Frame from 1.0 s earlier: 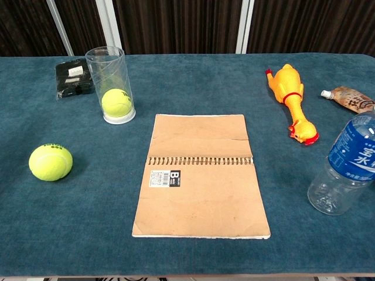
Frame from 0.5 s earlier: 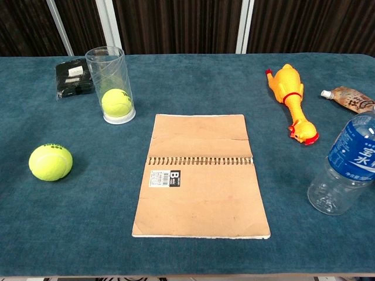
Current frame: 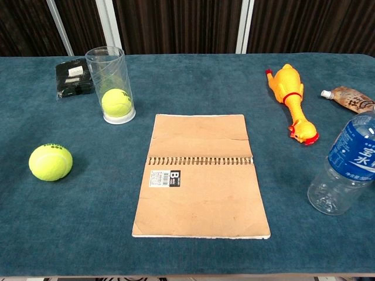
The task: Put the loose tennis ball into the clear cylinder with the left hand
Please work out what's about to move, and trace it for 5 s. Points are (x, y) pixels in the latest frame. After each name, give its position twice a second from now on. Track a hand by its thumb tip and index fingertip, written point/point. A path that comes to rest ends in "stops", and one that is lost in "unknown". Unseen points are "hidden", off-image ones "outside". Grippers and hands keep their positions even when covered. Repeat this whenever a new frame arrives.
yellow tennis ball: (51, 162) (51, 162) (51, 162) (51, 162) (50, 163) (44, 145) (47, 72) (74, 18) (94, 30) (96, 51) (108, 78)
five-fingered robot hand: outside outside (11, 175)/(57, 110) (41, 189)/(84, 133) (50, 185)/(81, 148) (48, 165)/(68, 136) (55, 93)/(70, 61) (82, 40)/(92, 6) (99, 50)/(114, 20) (94, 58)/(111, 20) (88, 45)/(101, 1)

